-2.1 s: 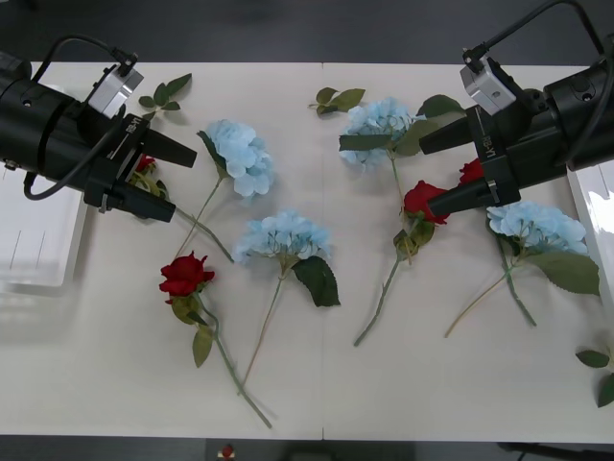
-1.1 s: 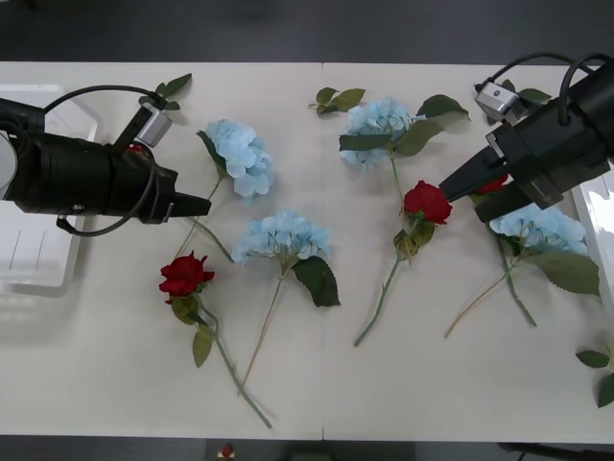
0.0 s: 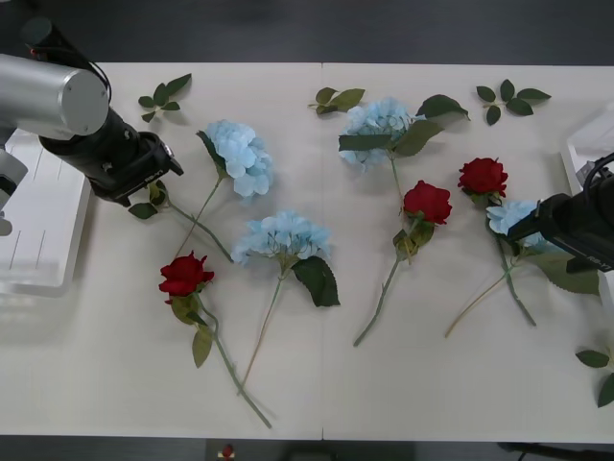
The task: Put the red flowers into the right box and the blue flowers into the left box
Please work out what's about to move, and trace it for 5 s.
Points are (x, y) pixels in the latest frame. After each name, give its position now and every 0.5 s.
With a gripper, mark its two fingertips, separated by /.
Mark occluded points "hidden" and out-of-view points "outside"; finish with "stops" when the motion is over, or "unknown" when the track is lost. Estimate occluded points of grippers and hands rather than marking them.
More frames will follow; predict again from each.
red rose: (165, 195) (165, 195) (165, 195) (165, 195) (165, 195) (165, 195) (163, 196) (136, 154) (125, 91) (192, 89) (247, 94)
left gripper: (181, 173)/(129, 205) (185, 188)/(133, 219) (190, 199)/(139, 230) (202, 198)/(154, 230) (201, 201)/(154, 231) (192, 205)/(162, 225) (178, 214)/(173, 218) (149, 177)/(142, 180) (135, 119)/(131, 123) (197, 117)/(197, 124) (251, 121)/(251, 128)
right gripper: (509, 234)/(568, 268) (503, 244)/(556, 280) (497, 253)/(545, 291) (495, 260)/(542, 297) (510, 270)/(539, 294) (522, 277)/(527, 281) (515, 267)/(528, 278) (492, 249)/(542, 284) (503, 248)/(553, 287) (498, 249)/(545, 287) (493, 240)/(531, 273)

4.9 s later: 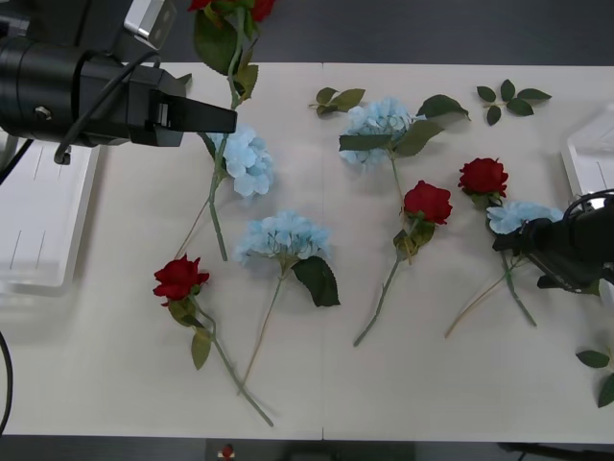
red rose: (230, 92) (315, 100) (352, 104) (353, 104) (353, 104) (355, 104) (357, 105) (360, 106) (419, 111) (493, 117) (566, 124)
left gripper: (235, 118)/(235, 125) (317, 135)/(316, 141) (352, 141)/(351, 147) (353, 140)/(352, 147) (353, 140)/(352, 147) (351, 142)/(352, 147) (349, 144)/(353, 146) (346, 146)/(354, 145) (306, 141)/(315, 139) (258, 134)/(265, 132) (209, 126)/(216, 124)
right gripper: (494, 246)/(539, 284) (488, 214)/(499, 228) (472, 219)/(466, 229) (432, 220)/(424, 236) (380, 217)/(364, 230) (349, 214)/(332, 224) (334, 206)/(322, 214) (318, 198)/(313, 204) (383, 197)/(380, 202) (468, 198)/(466, 203) (554, 199)/(553, 203)

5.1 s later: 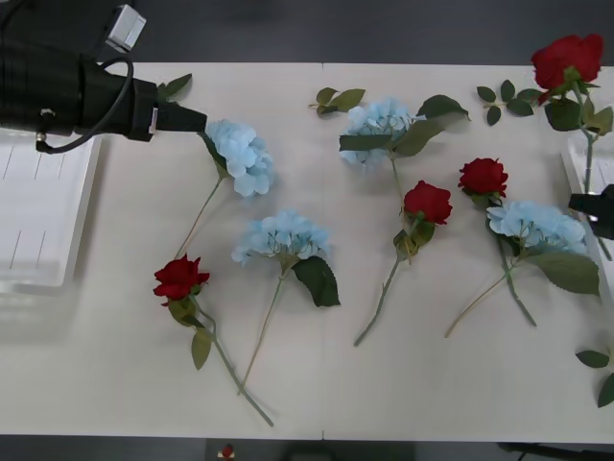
red rose: (580, 125) (591, 149) (602, 173) (610, 193) (609, 198) (608, 204) stops
left gripper: (200, 125)/(206, 123) (198, 146)/(211, 150) (196, 167)/(215, 178) (194, 186)/(219, 202) (189, 197)/(218, 216) (184, 207)/(217, 230) (185, 209)/(217, 231) (188, 211)/(221, 233) (196, 215)/(211, 225) (197, 207)/(204, 212) (182, 162)/(188, 166)
right gripper: (571, 199)/(570, 204) outside outside outside outside (602, 198)/(612, 235) (555, 200)/(596, 237) (516, 232)/(568, 274) (494, 257)/(540, 298) (490, 265)/(532, 305) (497, 262)/(529, 295)

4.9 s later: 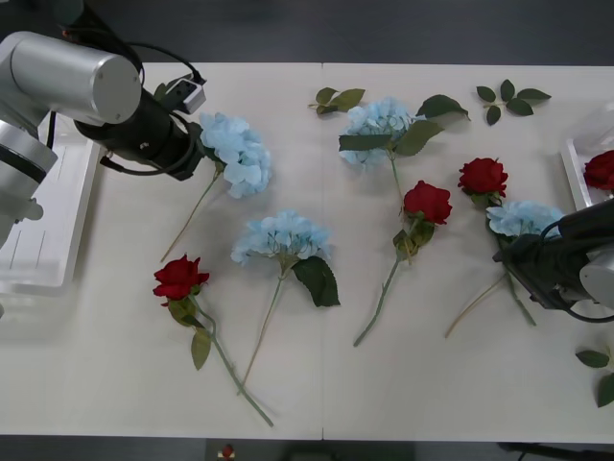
blue hydrangea: (223, 173) (223, 173) (223, 173) (223, 173) (223, 173) (223, 173) (223, 173) (223, 173) (223, 173) (226, 171) (228, 159)
left gripper: (187, 167)/(193, 172) (163, 139)/(170, 144) (147, 145)/(166, 156) (136, 169)/(164, 185) (148, 192)/(179, 212) (178, 200)/(210, 221) (189, 198)/(220, 220) (192, 204)/(225, 228) (196, 212)/(222, 233) (201, 210)/(208, 215) (197, 194)/(203, 199)
right gripper: (494, 258)/(532, 299) (508, 275)/(516, 281) (508, 275)/(515, 281) (508, 257)/(530, 278) (499, 239)/(539, 268) (482, 235)/(537, 274) (472, 248)/(526, 289) (478, 255)/(529, 294) (488, 255)/(530, 288) (492, 264)/(520, 284) (504, 270)/(514, 277)

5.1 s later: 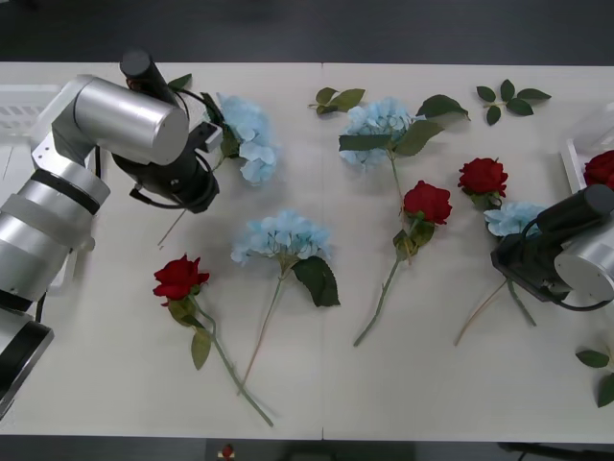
blue hydrangea: (228, 157) (194, 131) (86, 118) hidden (21, 165) (35, 159) stops
blue hydrangea: (528, 259) (520, 244) (508, 202) (480, 108) (454, 61) (408, 56) (345, 53) (308, 55) (278, 57) (279, 56) (282, 52)
red rose: (493, 223) (490, 221) (472, 206) (480, 208) stops
left gripper: (196, 191)/(201, 196) (153, 152)/(157, 157) (27, 125)/(30, 130) outside outside (3, 144)/(3, 215) (0, 144)/(1, 206) (26, 142)/(40, 182) (65, 142)/(84, 163) (160, 146)/(151, 164) (238, 147)/(234, 166)
right gripper: (507, 271)/(512, 276) (503, 258)/(508, 262) (498, 223)/(501, 229) (458, 135)/(458, 141) (423, 74)/(422, 80) (372, 50)/(371, 56) (319, 39)/(318, 45) (281, 56)/(279, 62) (251, 70)/(249, 76) (252, 68)/(250, 74) (252, 64)/(250, 69)

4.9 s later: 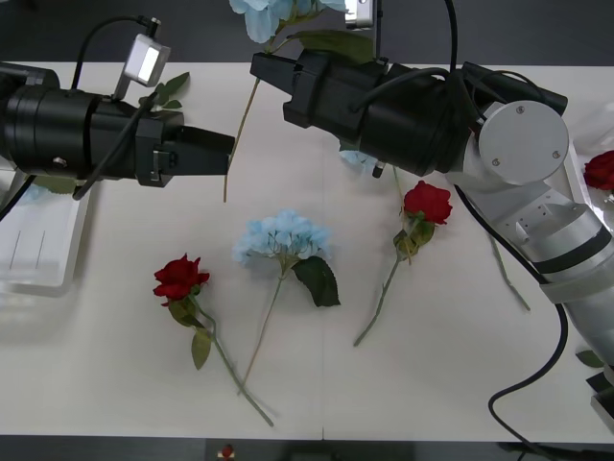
blue hydrangea: (34, 163) hidden hidden (34, 163) (34, 163) (34, 163) (34, 163) (34, 165) (36, 171) stops
blue hydrangea: (284, 51) (275, 57) (270, 55) (235, 51) (139, 45) (41, 41) (3, 69) (7, 137) (13, 149) (12, 153) (11, 156)
left gripper: (235, 144)/(228, 165) (249, 160)/(258, 168) (259, 160)/(260, 165) (226, 141)/(227, 147) (150, 127)/(151, 133) outside outside outside outside outside (10, 163)/(35, 189)
right gripper: (253, 62)/(251, 68) (248, 69)/(246, 75) (248, 69)/(241, 72) (253, 76)/(233, 71) (281, 79)/(264, 80) (383, 97)/(357, 116) (486, 158)/(461, 185) (515, 204)/(497, 221) (517, 204)/(495, 221) (504, 199)/(477, 212) (491, 195)/(460, 203)

